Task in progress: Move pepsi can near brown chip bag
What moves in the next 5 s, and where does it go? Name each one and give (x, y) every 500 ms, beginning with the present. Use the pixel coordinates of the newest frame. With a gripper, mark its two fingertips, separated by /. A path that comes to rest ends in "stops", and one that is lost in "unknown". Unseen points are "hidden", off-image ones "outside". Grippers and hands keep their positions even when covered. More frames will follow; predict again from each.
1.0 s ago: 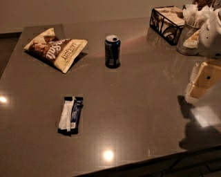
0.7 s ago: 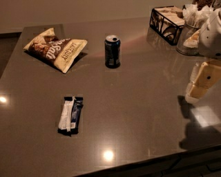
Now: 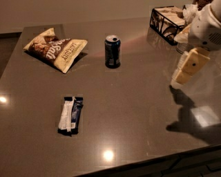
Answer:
blue pepsi can: (113, 52) (113, 52) (113, 52) (113, 52) (113, 52) (112, 52) (112, 53) (107, 45) (97, 41) (90, 43) (85, 46)
robot gripper: (175, 85)/(176, 39) (153, 71)/(161, 33) (127, 59)/(145, 29) (113, 56)/(133, 28) (105, 55)/(126, 28) (102, 53)/(120, 32) (103, 49)/(112, 40) (99, 43)/(107, 34) (88, 38)/(97, 29) (81, 41)/(88, 32) (76, 45)/(84, 36)

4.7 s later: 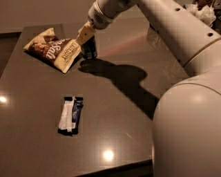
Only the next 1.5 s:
blue pepsi can: (88, 44) (84, 48) (83, 50) (83, 51)
robot gripper: (79, 43)/(86, 33) (75, 46)/(83, 37) (73, 49)/(84, 36) (72, 52)/(87, 33)

